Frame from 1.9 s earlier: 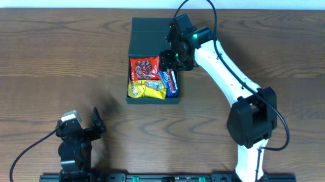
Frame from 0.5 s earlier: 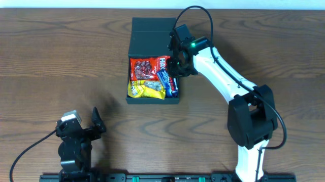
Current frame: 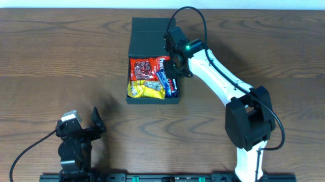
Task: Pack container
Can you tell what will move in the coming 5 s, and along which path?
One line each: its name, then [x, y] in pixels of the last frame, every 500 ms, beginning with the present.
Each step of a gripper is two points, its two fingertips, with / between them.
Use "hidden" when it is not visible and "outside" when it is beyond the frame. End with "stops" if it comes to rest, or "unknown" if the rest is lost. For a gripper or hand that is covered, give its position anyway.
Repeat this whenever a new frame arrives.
left gripper: [95, 107]/[68, 114] [95, 107]/[68, 114] [95, 106]/[67, 113] [92, 101]/[64, 109] [85, 81]/[54, 88] [100, 35]/[65, 33] [123, 29]/[122, 22] [127, 34]/[126, 31] [124, 41]/[123, 38] [127, 48]/[126, 46] [130, 46]/[129, 43]
right gripper: [168, 77]/[170, 74] [173, 61]/[175, 59] [198, 36]/[199, 34] [201, 41]/[202, 39] [204, 39]/[205, 37] [204, 39]/[205, 37] [203, 40]/[204, 38] [199, 43]/[200, 41] [192, 45]/[193, 43] [184, 49]/[185, 47] [178, 50]/[179, 47]

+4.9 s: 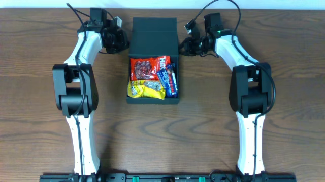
dark green box with hinged lid: [153, 61] [154, 59] [154, 66] [154, 73] [154, 78] [153, 80] [157, 80] [167, 80] stops
left gripper: [129, 47]/[128, 44] [130, 41]/[129, 38] [129, 42]/[129, 39] [129, 42]/[128, 40] [128, 48]/[128, 46] [128, 62]/[127, 60] [131, 70]/[131, 68] [140, 72]/[140, 70] [142, 62]/[141, 60] [158, 59]/[156, 59] [161, 76]/[159, 76]
right gripper: [178, 51]/[179, 49] [179, 45]/[180, 43] [180, 47]/[180, 45] [180, 49]/[181, 47] [182, 54]/[182, 52] [186, 63]/[186, 61] [186, 65]/[186, 63] [192, 64]/[191, 61] [197, 65]/[198, 63] [213, 71]/[213, 68] [181, 107]/[180, 104]

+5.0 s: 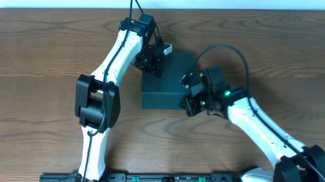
dark green box with hinged lid: [168, 80] [169, 77] [169, 78] [169, 78] [169, 76] [169, 75] stops
left gripper: [161, 76]/[159, 76] [161, 76]/[159, 76] [161, 76]/[159, 76] [162, 76]/[160, 76] [168, 77]/[166, 77] [172, 79]/[170, 79] [171, 79]/[169, 79] [158, 83]/[158, 80] [145, 87]/[146, 80] [143, 124]/[142, 120] [141, 133]/[140, 129]
right gripper: [181, 107]/[180, 104] [177, 104]/[176, 100] [178, 104]/[177, 100] [181, 107]/[180, 103] [181, 105]/[181, 101] [178, 102]/[179, 98] [177, 101]/[178, 98] [192, 109]/[196, 108] [208, 117]/[213, 119] [200, 128]/[205, 130] [197, 130]/[202, 132]

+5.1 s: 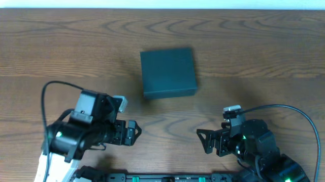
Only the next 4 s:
left gripper: [141, 132]/[140, 129] [110, 118]/[77, 120] [111, 114]/[83, 119] [113, 114]/[85, 118] stops
right gripper: [197, 130]/[202, 132] [197, 130]/[202, 132] [197, 130]/[202, 132] [197, 130]/[202, 132] [198, 131]/[209, 130] [200, 131]/[218, 127] [201, 131]/[225, 125] stops

